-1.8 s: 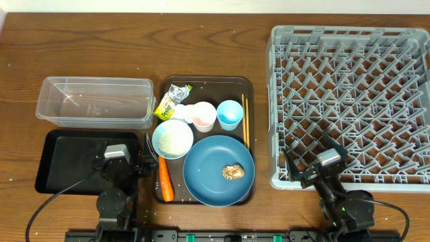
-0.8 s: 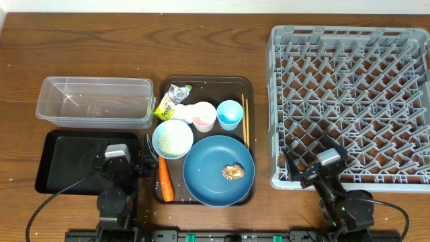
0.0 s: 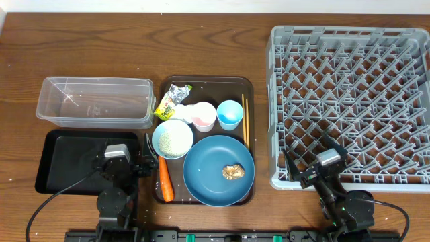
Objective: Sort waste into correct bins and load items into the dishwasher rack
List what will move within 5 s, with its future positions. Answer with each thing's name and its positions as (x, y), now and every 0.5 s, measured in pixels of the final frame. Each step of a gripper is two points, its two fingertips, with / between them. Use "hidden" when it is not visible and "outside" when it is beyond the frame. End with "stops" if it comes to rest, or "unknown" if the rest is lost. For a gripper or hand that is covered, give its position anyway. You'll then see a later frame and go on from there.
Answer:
pink cup: (204, 116) (204, 116) (204, 116) (204, 116) (202, 115) (201, 115) (200, 112) (198, 95) (210, 87) (221, 89) (233, 88)
left gripper: (146, 134)/(106, 141) (153, 133)/(114, 135) (146, 118)/(87, 121) (163, 91)/(163, 116) (174, 97)/(173, 115) (185, 103)/(183, 115) (191, 106)/(189, 113) (189, 93)/(187, 97) (202, 84)/(202, 87) (214, 84)/(214, 87) (216, 82)/(216, 85)
right gripper: (284, 151)/(324, 134) (282, 149)/(324, 134) (294, 139)/(329, 131) (288, 128)/(282, 105) (293, 124)/(290, 102) (299, 120)/(298, 99) (302, 118)/(302, 98) (294, 118)/(286, 96) (261, 114)/(263, 87) (232, 112)/(243, 81) (235, 109)/(248, 82)

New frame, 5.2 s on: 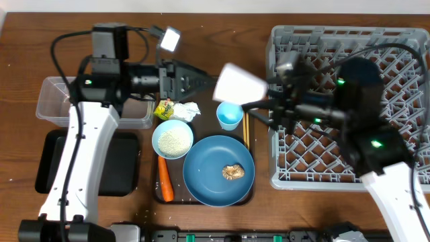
pink cup: (240, 85) (376, 101) (396, 131) (388, 130) (385, 129) (390, 123) (389, 125) (387, 127) (385, 131) (383, 132) (381, 134)
left gripper: (216, 79)/(216, 82) (188, 66)/(188, 69) (187, 68)/(187, 71) (187, 68)/(187, 71) (187, 68)/(187, 71) (187, 68)/(187, 71) (187, 68)/(187, 71) (187, 68)/(187, 71) (191, 72)/(191, 75) (207, 90)/(207, 94) (215, 101)/(213, 106)
right gripper: (242, 106)/(255, 82) (364, 116)/(384, 99) (394, 139)/(396, 121) (394, 137)/(388, 119) (394, 136)/(386, 118) (399, 131)/(392, 113) (400, 132)/(389, 112) (401, 133)/(387, 111) (399, 127)/(382, 103) (373, 109)/(365, 84) (345, 108)/(338, 85)

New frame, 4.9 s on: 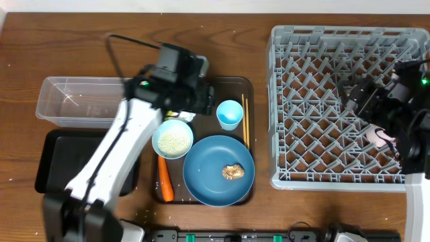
light blue cup: (230, 115) (230, 115) (230, 115) (227, 104) (221, 80) (231, 85) (224, 77) (227, 80) (232, 84) (240, 85) (300, 86)
left gripper: (214, 99)/(212, 105) (220, 105)/(216, 110) (223, 110)/(218, 112) (221, 101)/(217, 103) (214, 78)/(214, 81) (225, 81)/(225, 84) (217, 75)/(217, 78) (220, 77)/(220, 81) (225, 82)/(225, 85) (223, 78)/(223, 81) (207, 67)/(207, 70)
right gripper: (346, 108)/(339, 85) (341, 109)/(335, 86) (338, 110)/(332, 88) (330, 115)/(322, 92) (309, 126)/(289, 101) (241, 120)/(254, 87) (233, 105)/(247, 73) (241, 100)/(253, 68) (237, 104)/(248, 70) (240, 105)/(253, 73) (295, 100)/(313, 80)

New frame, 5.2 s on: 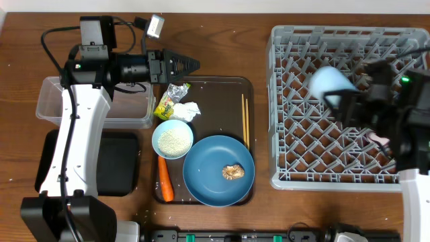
light blue cup: (332, 87) (356, 113) (359, 125) (346, 133) stops
yellow foil wrapper: (172, 101) (172, 101) (172, 101) (172, 101) (172, 101) (172, 101) (172, 102) (170, 103) (167, 104) (136, 96) (131, 100)
left gripper: (200, 63)/(200, 66) (196, 68)/(196, 71) (191, 74)/(191, 77) (180, 81)/(180, 86) (176, 93)/(175, 106) (185, 89)/(177, 101) (184, 90)/(175, 95) (181, 92)/(177, 93) (178, 92)/(175, 93) (145, 82)/(141, 83) (136, 82)/(126, 83)
right gripper: (325, 98)/(344, 84) (349, 116)/(365, 102) (354, 122)/(367, 108) (351, 124)/(344, 105) (314, 115)/(303, 89) (291, 118)/(277, 95) stops

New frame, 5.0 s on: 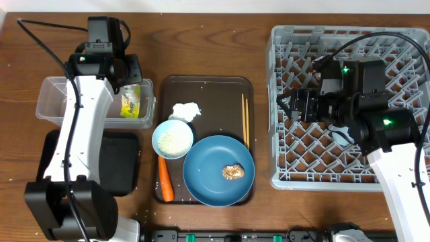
crumpled white napkin: (185, 113) (185, 113) (184, 113) (181, 112) (144, 104) (112, 98) (104, 97) stops
left gripper: (135, 82)/(126, 83) (170, 94)/(153, 95) (191, 110)/(181, 109) (188, 109)/(182, 108) (152, 97)/(148, 97) (129, 89)/(117, 92) (158, 100)/(141, 103) (180, 121)/(165, 122) (186, 135)/(173, 136) (190, 138)/(181, 139) (190, 136)/(184, 136)

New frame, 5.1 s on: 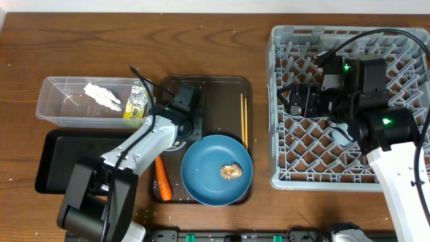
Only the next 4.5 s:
light blue bowl: (169, 132) (148, 134) (126, 137) (103, 139) (91, 142) (86, 149) (85, 153) (84, 152) (85, 151) (87, 149)
white rice: (170, 134) (148, 137) (125, 139) (101, 143) (94, 156) (96, 171) (96, 177) stops
left gripper: (189, 135)/(185, 135) (166, 133)/(161, 134) (142, 130)/(137, 133) (113, 127)/(109, 131) (88, 132)/(84, 136) (79, 144)/(75, 148) (79, 147)/(75, 152) (79, 146)/(75, 150) (78, 145)/(74, 149) (80, 142)/(76, 146)

